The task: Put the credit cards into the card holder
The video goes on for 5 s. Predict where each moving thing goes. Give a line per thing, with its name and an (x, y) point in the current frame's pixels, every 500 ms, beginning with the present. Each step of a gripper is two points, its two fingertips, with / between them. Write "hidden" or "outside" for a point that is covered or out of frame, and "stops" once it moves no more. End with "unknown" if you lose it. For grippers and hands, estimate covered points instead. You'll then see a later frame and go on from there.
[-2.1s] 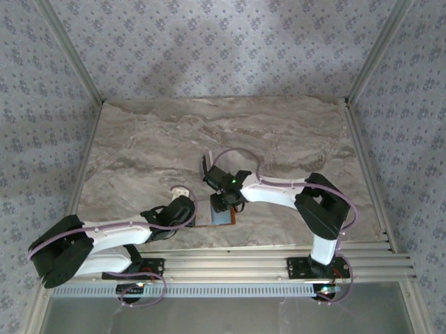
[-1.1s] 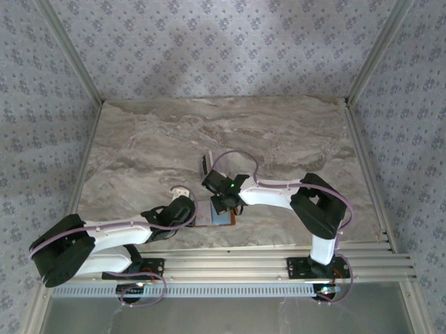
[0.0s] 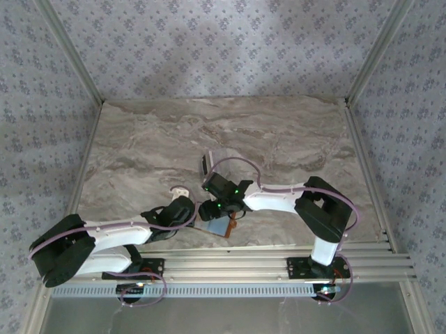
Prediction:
brown card holder with clear sleeves: (213, 220) (215, 223) (220, 215) (222, 212) stops
white floral credit card: (203, 217) (206, 218) (210, 216) (213, 216) (215, 216) hidden hidden hidden hidden hidden hidden
robot's left gripper: (187, 209)/(193, 210) (187, 209)/(193, 210) (188, 209)/(193, 209) (190, 207)/(195, 207) (193, 207)/(198, 207) (193, 210)/(198, 210) (200, 207)/(202, 207) (206, 205)/(206, 205) stops
robot's right gripper: (204, 215)/(215, 211) (208, 219)/(217, 216) (218, 205)/(220, 205) (212, 208)/(219, 206) (205, 216)/(215, 214) (204, 215)/(215, 213) (208, 214)/(215, 214) (209, 214)/(214, 214) (212, 197)/(223, 195) (207, 165)/(218, 164) (206, 166)/(216, 164)

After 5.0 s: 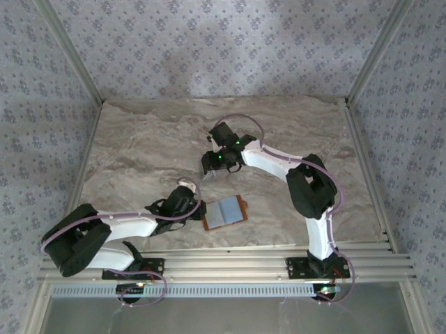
clear plastic card stand: (214, 164) (213, 165) (212, 165) (211, 166) (211, 166) (210, 166) (208, 167) (205, 167) (202, 166) stops
robot's right gripper: (206, 166)/(216, 164) (205, 166)/(213, 165) (207, 165)/(211, 164) (207, 164)/(211, 163) (207, 163)/(213, 162) (204, 165)/(211, 165) (203, 165)/(207, 165) (204, 164)/(205, 164) (209, 162)/(210, 162) (214, 161)/(215, 161) (214, 157)/(215, 157)

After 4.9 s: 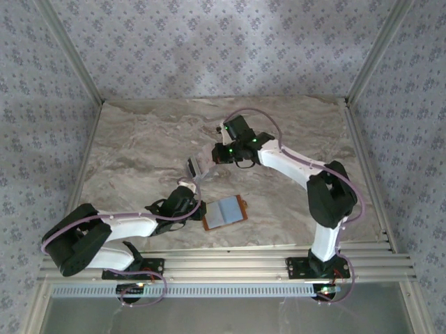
brown card holder with clear sleeves: (224, 212) (223, 212) (222, 212) (220, 212) (215, 211) (214, 212) stops
white floral credit card: (208, 157) (225, 177) (229, 199) (226, 207) (222, 207) (220, 208) (217, 209) (214, 211) (216, 211) (216, 213) (215, 215)
robot's left gripper: (205, 206)/(205, 206) (203, 207)/(204, 207) (203, 208)/(203, 208) (201, 209)/(201, 209) (196, 208)/(196, 208) stops
robot's right gripper: (214, 158)/(214, 158) (230, 180)/(230, 180) (234, 202)/(235, 202) (231, 208)/(232, 208) (229, 209)/(229, 209) (225, 209)/(226, 209) (223, 211)/(223, 211) (221, 213)/(221, 213) (224, 213)/(224, 213) (224, 216)/(225, 216) (222, 218)/(222, 218)

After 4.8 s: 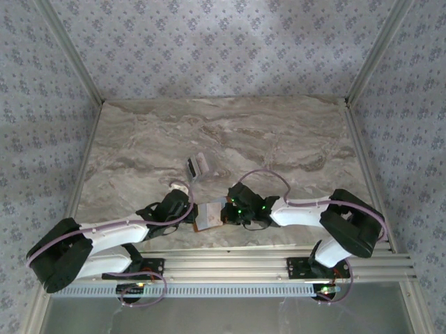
white floral credit card: (215, 214) (215, 216) (213, 216) (209, 217) (208, 217) stops
robot's right gripper: (222, 217)/(223, 217) (222, 219)/(223, 219) (220, 219)/(221, 219) (217, 220)/(218, 220) (216, 218)/(217, 219) (216, 218)/(217, 218) (213, 219)/(213, 219) (213, 215)/(224, 215) (223, 204)/(230, 203) stops

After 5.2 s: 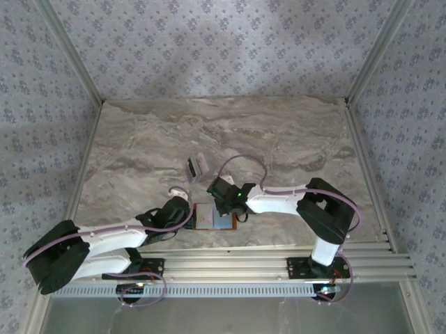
robot's right gripper: (224, 205)/(227, 204) (224, 207)/(224, 206) (220, 207)/(228, 204) (222, 209)/(231, 205) (221, 207)/(222, 207) (221, 206)/(222, 206) (208, 207)/(212, 206) (200, 212)/(210, 210) (211, 213)/(222, 211) (202, 218)/(213, 216) (194, 217)/(208, 214)

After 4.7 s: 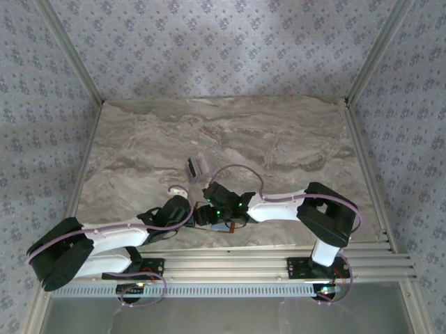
clear plastic card stand: (201, 167) (201, 167) (201, 167) (201, 167) (201, 167) (201, 167) (205, 168) (212, 171) stops
robot's left gripper: (194, 211)/(195, 211) (185, 212)/(189, 212) (174, 210)/(180, 209) (168, 209)/(175, 207) (169, 201)/(176, 199) (172, 171)/(178, 167) (181, 167)/(184, 165) (193, 169)/(196, 167) (195, 168)/(199, 167) stops
robot's right gripper: (198, 218)/(210, 216) (192, 216)/(207, 213) (191, 217)/(208, 213) (189, 214)/(199, 211) (190, 212)/(204, 208) (207, 183)/(222, 180) (206, 170)/(221, 167) (204, 162)/(219, 159) (208, 168)/(224, 165) (205, 168)/(220, 165) (200, 167)/(213, 166)

